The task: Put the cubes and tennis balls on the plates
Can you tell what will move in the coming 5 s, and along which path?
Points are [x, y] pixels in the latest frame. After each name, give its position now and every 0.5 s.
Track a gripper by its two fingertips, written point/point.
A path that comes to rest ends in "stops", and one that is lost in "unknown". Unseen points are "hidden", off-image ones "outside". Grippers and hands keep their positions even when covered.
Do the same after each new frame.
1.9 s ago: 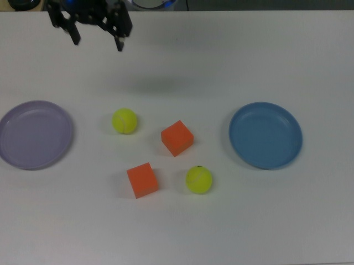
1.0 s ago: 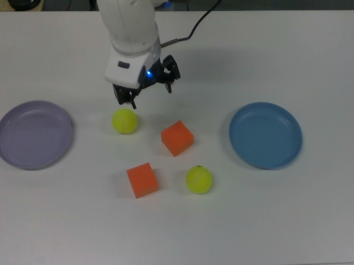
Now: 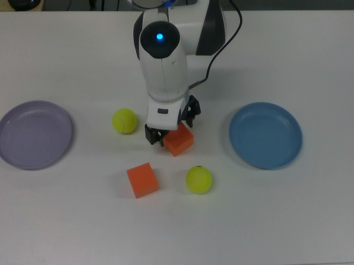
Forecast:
orange cube: [177, 138] [181, 137] [209, 134] [250, 123] [264, 126] [263, 129] stops
gripper: [163, 144]/[190, 127] [171, 145]/[192, 131] [189, 144]/[208, 132] [244, 127]/[264, 117] [255, 131]/[275, 123] [253, 133]/[285, 123] [203, 141]/[239, 132] [143, 152]/[180, 141] [128, 158]/[164, 149] [121, 168]/[156, 159] [120, 179]/[154, 171]

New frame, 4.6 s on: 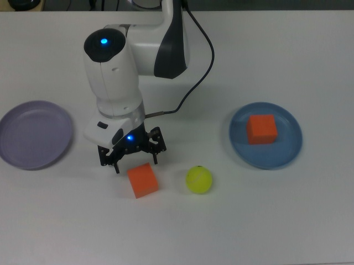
orange cube: [143, 181] [143, 181] [143, 182] [172, 152] [233, 126] [254, 117] [259, 117] stops
gripper: [120, 171]/[155, 162] [120, 181]/[154, 173] [130, 183]/[154, 177] [151, 158]/[176, 151] [224, 125]/[248, 122] [242, 115]/[265, 114] [248, 116]/[271, 115] [249, 119]/[271, 118] [251, 113]/[286, 112] [226, 117]/[266, 119] [191, 149]/[229, 154]

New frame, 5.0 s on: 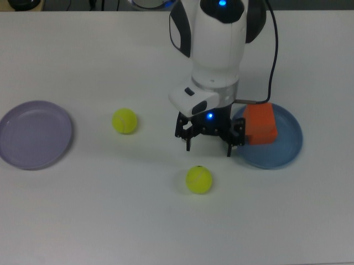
yellow tennis ball: [199, 180] [199, 180] [199, 180] [189, 180] [125, 168] [35, 150] [31, 148] [27, 131] [24, 117] [23, 113] [23, 113]
gripper: [191, 149]/[229, 154] [185, 165]/[221, 169] [181, 176]/[215, 180] [186, 179]/[210, 182] [120, 164]/[146, 172] [24, 143]/[45, 156] [23, 146]/[44, 159] [42, 109]/[75, 120] [94, 102]/[126, 108] [111, 111]/[141, 115] [113, 121]/[140, 125]

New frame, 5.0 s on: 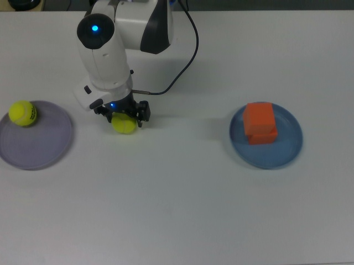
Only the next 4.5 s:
yellow tennis ball: [124, 121] [102, 126] [57, 135] [45, 141] [46, 144] stops
gripper: [112, 121]/[141, 125] [93, 128]/[115, 133] [39, 133]/[61, 140] [29, 132]/[60, 141] [57, 80]/[95, 83] [72, 50]/[114, 52] [79, 51]/[120, 53] stops

